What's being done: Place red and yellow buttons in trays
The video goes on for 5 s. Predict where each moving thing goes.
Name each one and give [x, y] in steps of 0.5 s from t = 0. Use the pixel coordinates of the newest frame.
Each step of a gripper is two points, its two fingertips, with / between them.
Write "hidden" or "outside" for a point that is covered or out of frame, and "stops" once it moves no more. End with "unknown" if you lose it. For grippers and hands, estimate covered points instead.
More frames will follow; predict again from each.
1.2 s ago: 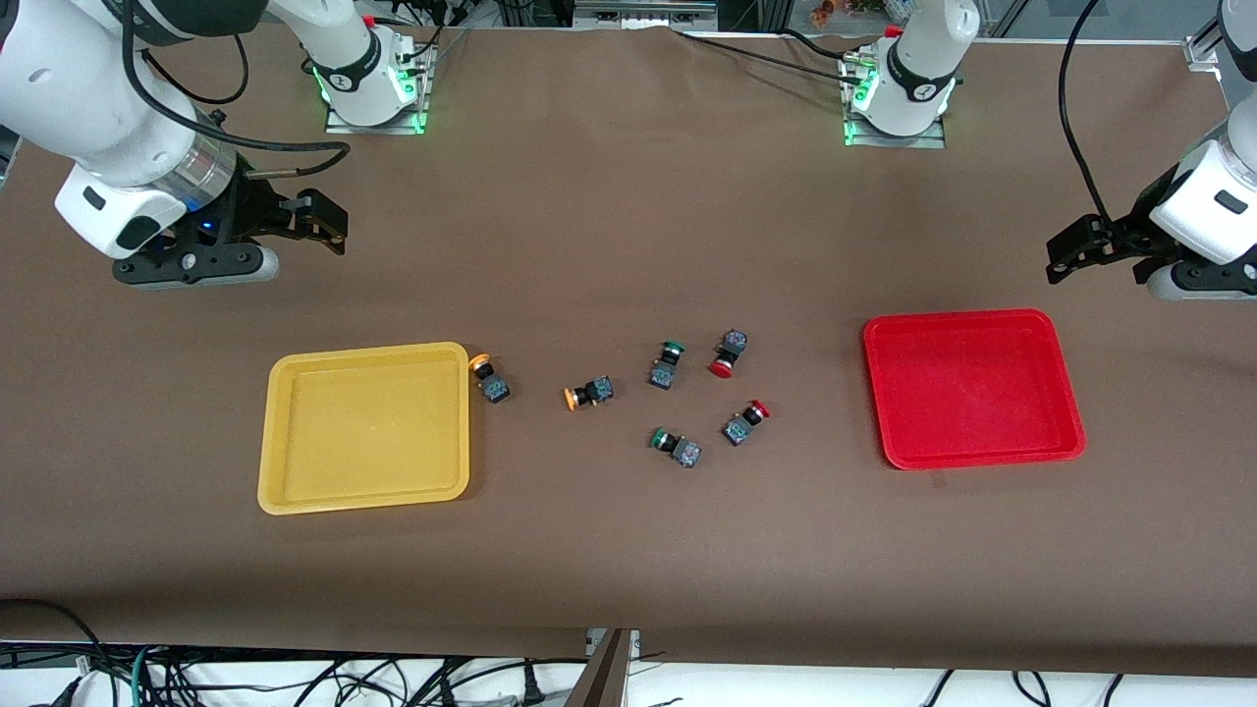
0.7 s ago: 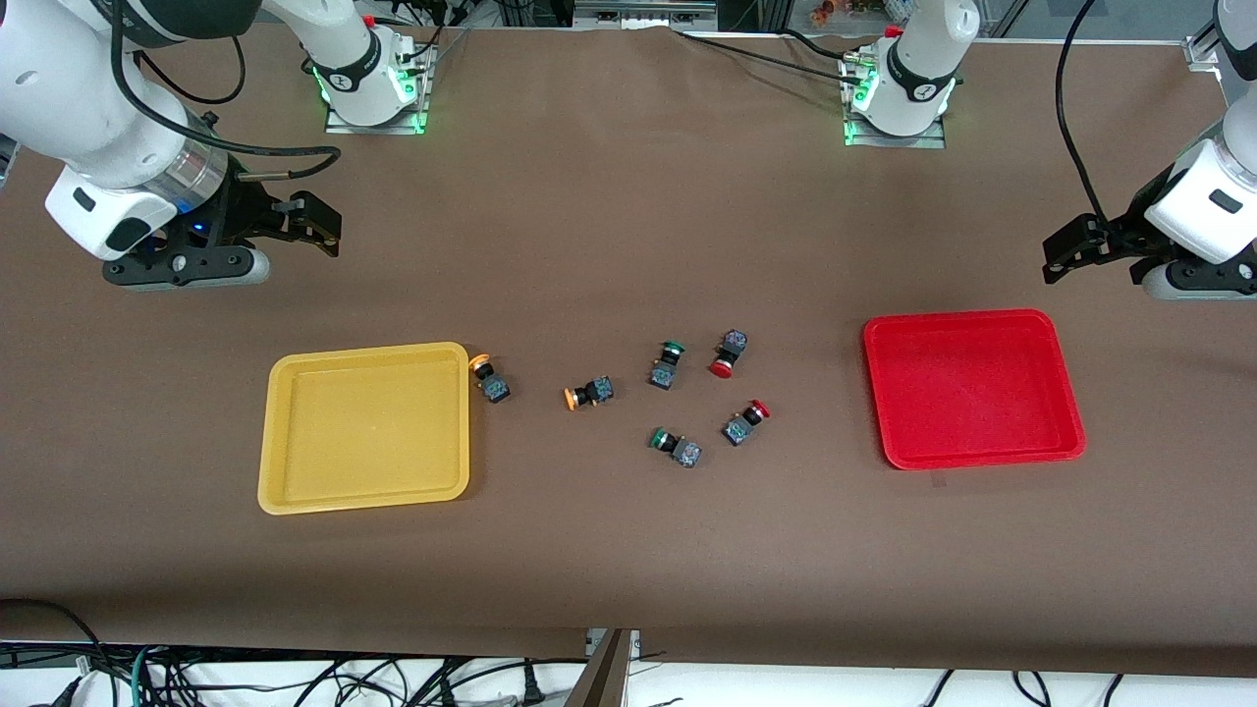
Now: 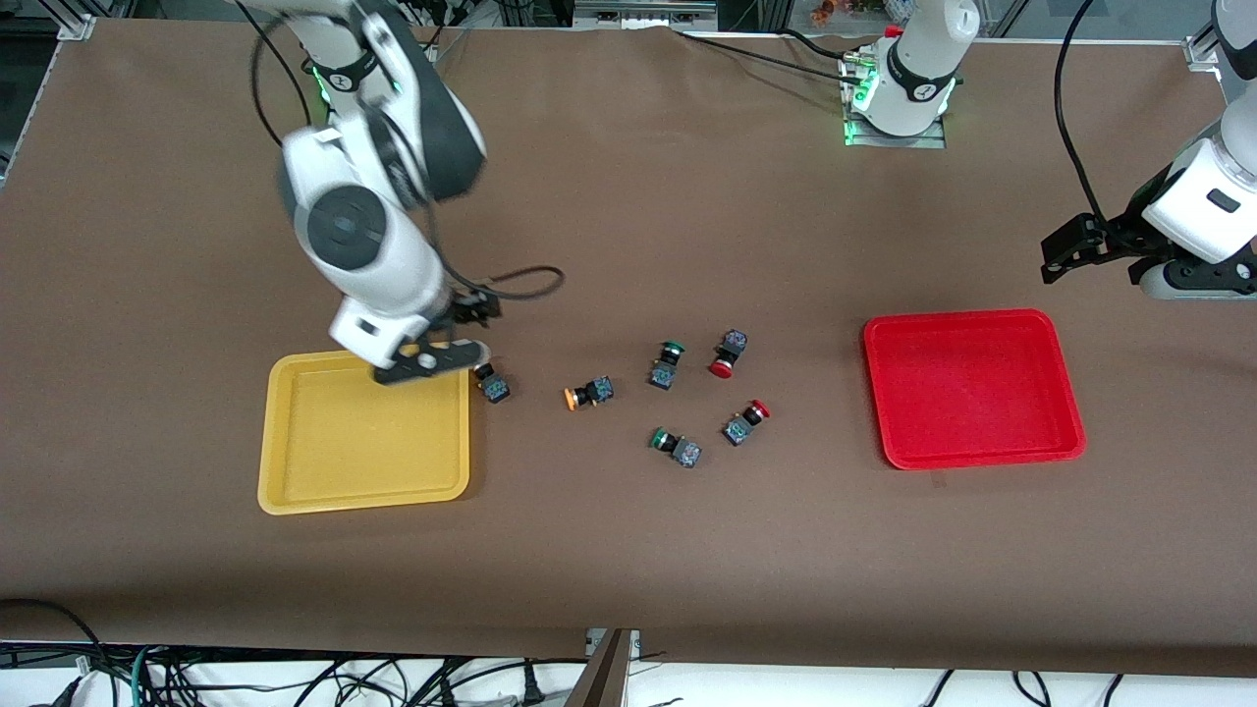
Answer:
yellow button: [489, 379] hidden hidden hidden hidden hidden hidden hidden hidden [373, 438] [373, 438]
robot's left gripper: [1047, 275]/[1127, 275] [1048, 275]/[1128, 275] [1047, 275]/[1127, 275] [960, 304]/[1031, 311] [800, 402]/[859, 422] [710, 412]/[758, 436] [720, 412]/[759, 433] [764, 406]/[786, 416] [899, 376]/[922, 387] [919, 386]/[945, 401] [814, 359]/[868, 381]
robot's right gripper: [418, 336]/[480, 323] [471, 388]/[524, 371] [477, 406]/[526, 386] [478, 398]/[526, 379] [487, 393]/[514, 382] [471, 386]/[493, 378] [370, 439]/[393, 428] [374, 442]/[427, 421] [514, 408]/[558, 372] [564, 423]/[586, 375] [581, 425]/[596, 378]

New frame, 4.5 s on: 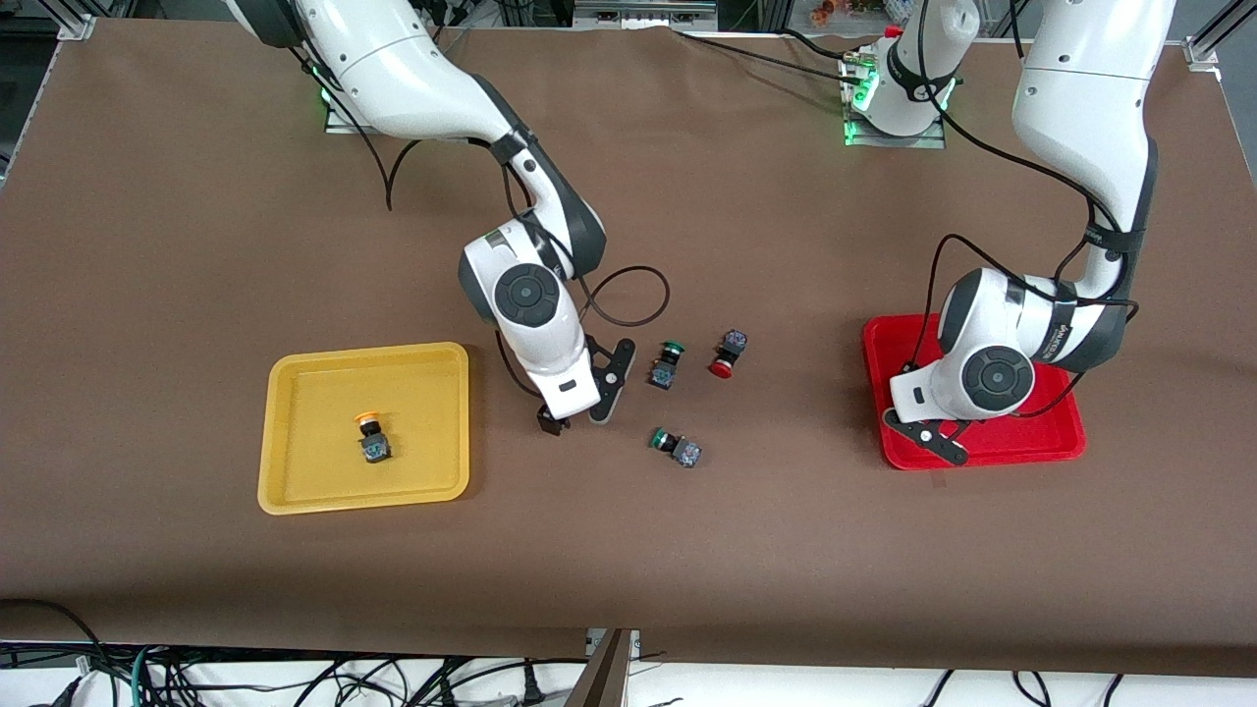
red button: [729, 353] hidden hidden hidden hidden hidden hidden hidden [1008, 395] stops
robot's left gripper: [919, 386]/[945, 401] [815, 359]/[868, 381] [711, 348]/[761, 358] [709, 352]/[739, 356] [778, 357]/[802, 358] [933, 379]/[959, 388] [997, 386]/[1021, 400] [985, 370]/[1039, 401] [1012, 292]/[1089, 304] [1064, 276]/[1139, 267] [1036, 262]/[1112, 258]
robot's right gripper: [564, 422]/[586, 374] [581, 425]/[596, 378] [578, 422]/[596, 375] [581, 413]/[601, 367] [589, 404]/[602, 377] [565, 398]/[576, 382] [414, 438]/[429, 425] [393, 426]/[436, 402] [320, 374]/[383, 355] [236, 301]/[309, 287] [217, 292]/[291, 279]

